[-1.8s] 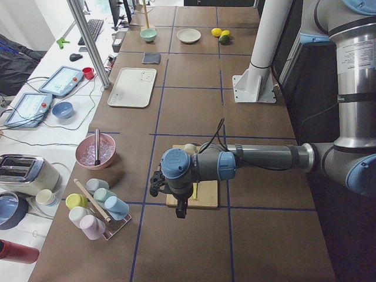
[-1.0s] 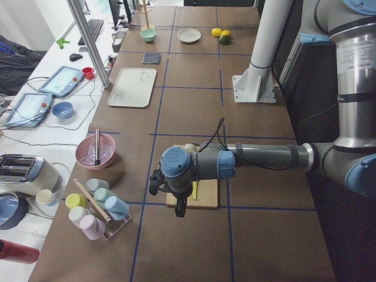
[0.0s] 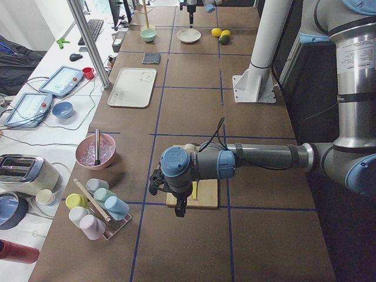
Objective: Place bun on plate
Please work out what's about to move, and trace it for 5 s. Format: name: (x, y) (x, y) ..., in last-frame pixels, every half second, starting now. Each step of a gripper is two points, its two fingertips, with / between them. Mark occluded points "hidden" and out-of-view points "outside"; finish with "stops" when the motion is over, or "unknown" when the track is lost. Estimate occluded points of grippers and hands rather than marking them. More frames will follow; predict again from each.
cream round plate: (189, 36) (188, 37) (186, 38) (185, 43) (183, 59) (183, 74) (186, 85) stops
robot's left gripper: (183, 212)/(187, 190) (184, 213)/(187, 191) (184, 213)/(187, 191) (183, 212)/(187, 190) (183, 212)/(187, 190) (183, 212)/(187, 190) (183, 211)/(187, 189) (183, 211)/(187, 189) (181, 208)/(185, 187) (179, 208)/(184, 187) (172, 205)/(178, 184)
robot's right gripper: (191, 27)/(191, 23) (192, 31)/(191, 27) (190, 31)/(190, 30) (183, 33)/(183, 33) (178, 48)/(178, 48) (181, 69)/(181, 69) (185, 78)/(185, 78) (182, 74)/(183, 70) (176, 53)/(176, 48) (176, 27)/(173, 22) (184, 5)/(181, 0)

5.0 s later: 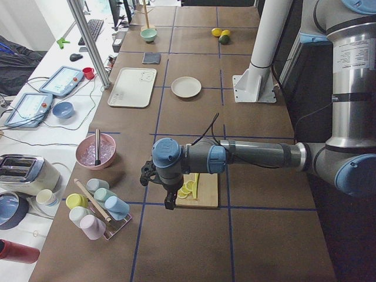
small white bun: hidden hidden hidden hidden (190, 149) (190, 148) (190, 147) (185, 129) (184, 106) (186, 97) (188, 88)
robot's left gripper: (173, 205)/(179, 184) (162, 197)/(170, 177) (158, 180)/(167, 163) (171, 160)/(176, 144) (182, 154)/(186, 140) (187, 155)/(191, 143) (188, 151)/(190, 147) (185, 137)/(186, 133) (185, 108)/(185, 105) (186, 86)/(186, 83) (187, 87)/(187, 83)
robot's right gripper: (183, 7)/(179, 1) (197, 2)/outside stops

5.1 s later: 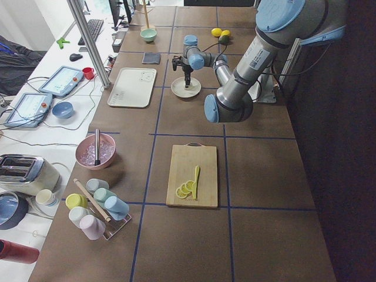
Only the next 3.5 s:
robot's left gripper: (187, 88)/(187, 83) (184, 87)/(184, 78) (177, 105)/(181, 94) (166, 147)/(175, 133) (175, 192)/(181, 172) (187, 207)/(190, 186) stops

